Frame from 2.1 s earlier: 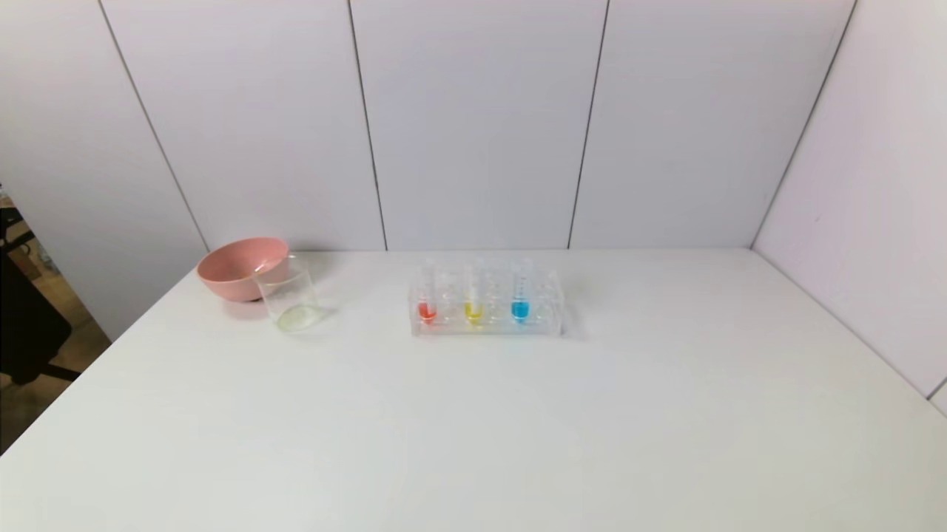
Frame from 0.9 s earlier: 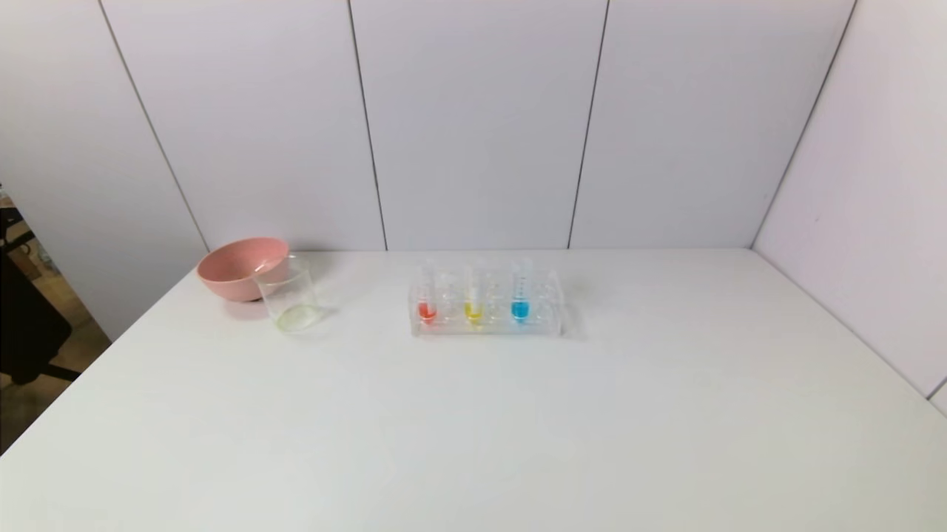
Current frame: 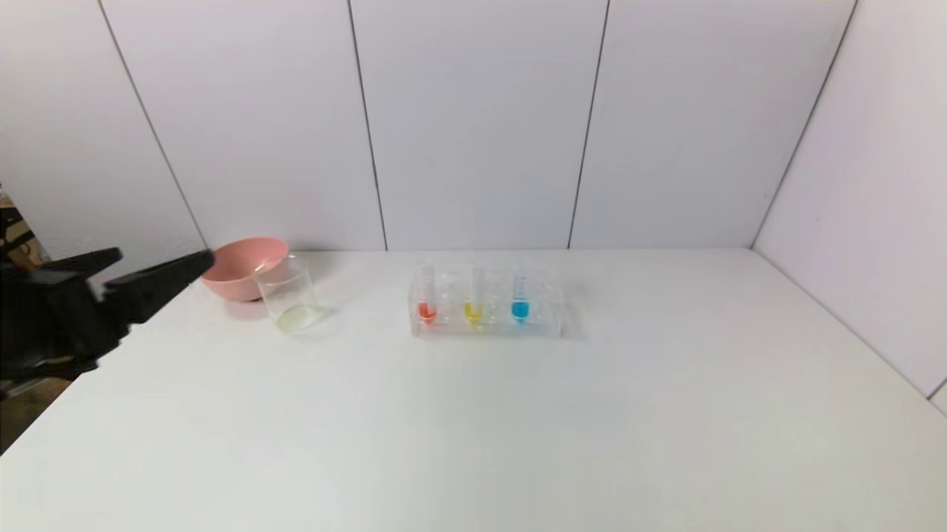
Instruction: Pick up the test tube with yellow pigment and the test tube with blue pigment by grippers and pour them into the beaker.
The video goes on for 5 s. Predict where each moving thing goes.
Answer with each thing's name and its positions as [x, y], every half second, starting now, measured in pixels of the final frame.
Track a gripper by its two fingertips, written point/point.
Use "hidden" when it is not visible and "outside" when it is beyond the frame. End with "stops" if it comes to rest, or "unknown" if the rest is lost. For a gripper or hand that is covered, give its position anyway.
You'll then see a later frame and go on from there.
robot's left gripper: [112, 250]/[197, 249] [297, 235]/[378, 235] [378, 266]/[455, 269] [419, 273]/[488, 277] [435, 272]/[500, 276] [439, 265]/[502, 267] [434, 258]/[494, 258] [430, 256]/[486, 255] [431, 261]/[482, 260] [430, 263]/[480, 262] [442, 264]/[463, 264]

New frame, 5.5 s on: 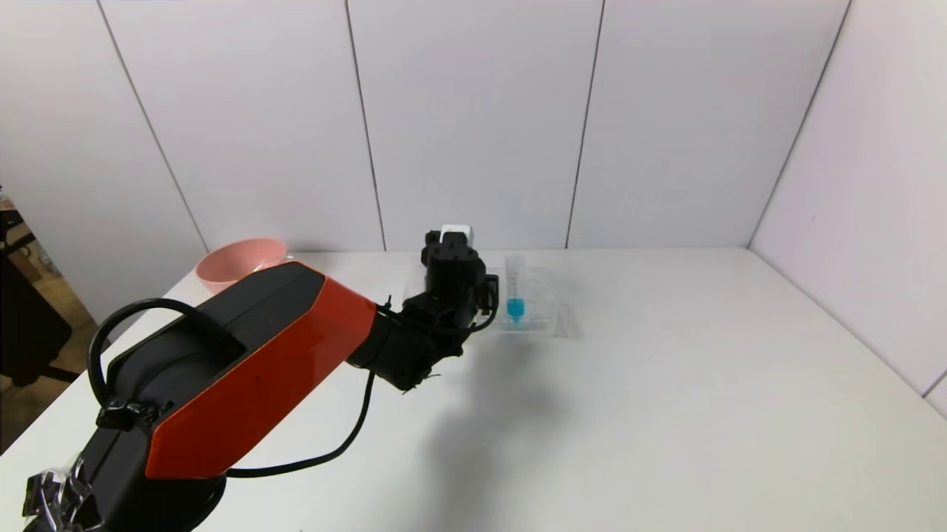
test tube with yellow pigment: hidden hidden hidden hidden hidden hidden [358, 188] [254, 198] [151, 208] [140, 214] [124, 205]
robot's left gripper: [445, 265]/[461, 265] [445, 262]/[462, 261] [444, 247]/[461, 247] [445, 232]/[462, 232] [445, 218]/[463, 217] [434, 194]/[454, 193] [350, 157]/[371, 155] [224, 164]/[247, 161] [144, 184]/[168, 180] [132, 188]/[155, 184] [117, 186]/[140, 183]

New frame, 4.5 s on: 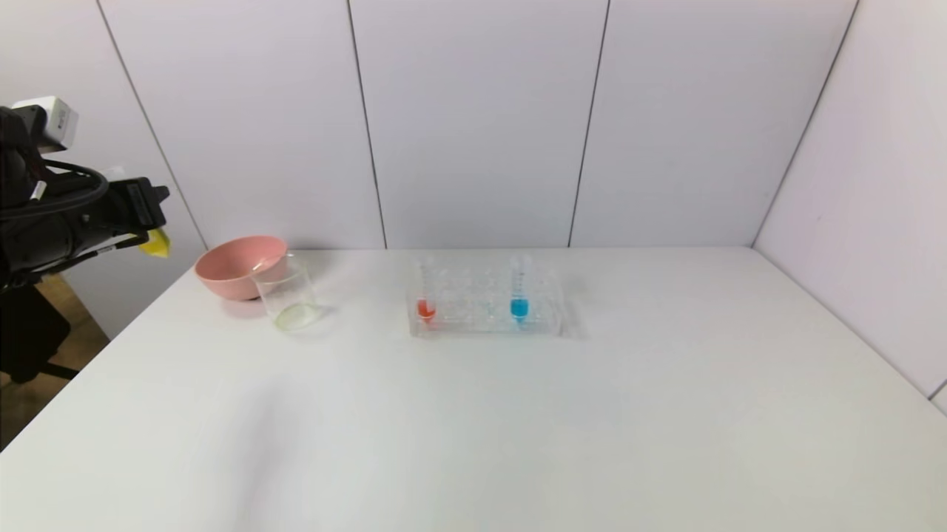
test tube with yellow pigment: [139, 214] [123, 204] [107, 193] [118, 189] [135, 212] [146, 228] [149, 225] [149, 227] [140, 235] [142, 239] [160, 242]
robot's left gripper: [131, 188]/[154, 184] [116, 184]/[138, 181] [114, 168]/[134, 173] [136, 166]/[151, 177] [161, 192]/[170, 206] [173, 216]/[178, 232] [176, 209]/[180, 226] [178, 214]/[182, 231] [169, 232]/[172, 249] [173, 234]/[176, 251] [188, 233]/[190, 250]

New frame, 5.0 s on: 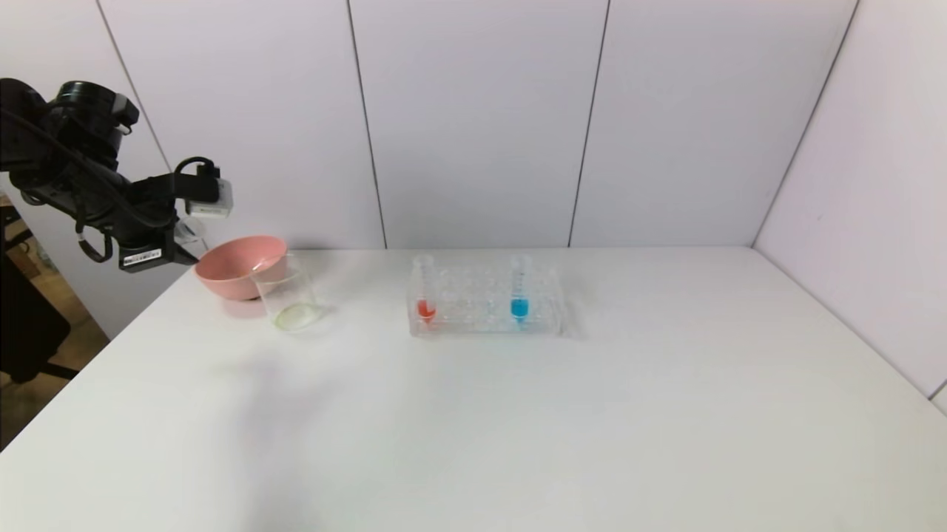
test tube with yellow pigment: [160, 242] [171, 247] [178, 243] [180, 237] [198, 226] [204, 223] [207, 221] [207, 222] [205, 226] [202, 233] [199, 235]
robot's left gripper: [188, 233]/[190, 250] [194, 237]/[197, 254] [199, 242]/[203, 258] [204, 230]/[205, 247] [223, 217]/[223, 234] [233, 214]/[233, 231] [234, 210]/[234, 227] [235, 210]/[235, 227] [235, 217]/[234, 233] [234, 228]/[233, 244] [230, 231]/[230, 248]

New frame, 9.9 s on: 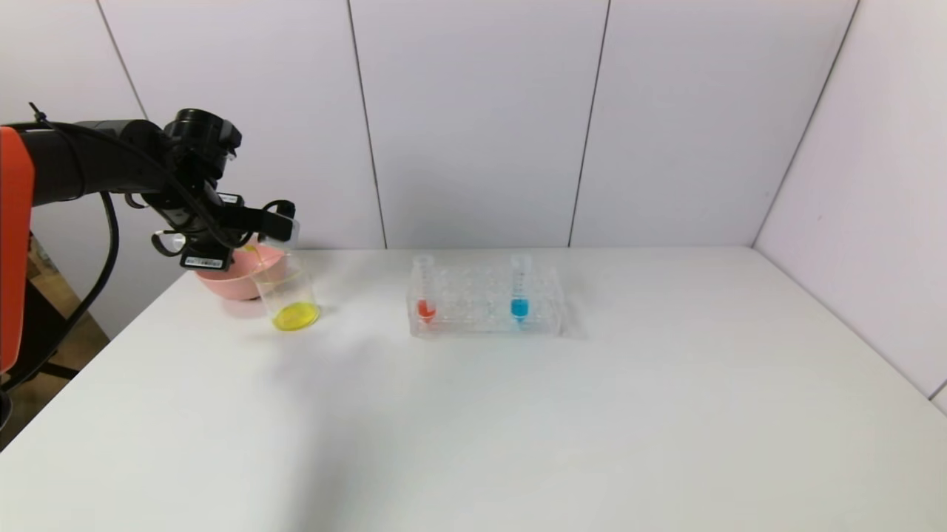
test tube with yellow pigment: [216, 238] [216, 238] [218, 236] [217, 236] [215, 235] [215, 235] [215, 235] [213, 231] [205, 212] [187, 187] [173, 168]
robot's left gripper: [231, 233]/[228, 250] [229, 233]/[226, 249] [230, 231]/[226, 248] [228, 230]/[224, 247] [225, 229]/[221, 246] [217, 228]/[213, 245] [215, 228]/[210, 245] [214, 227]/[210, 245] [215, 203]/[219, 221] [192, 145]/[207, 155] [190, 162]/[205, 168]

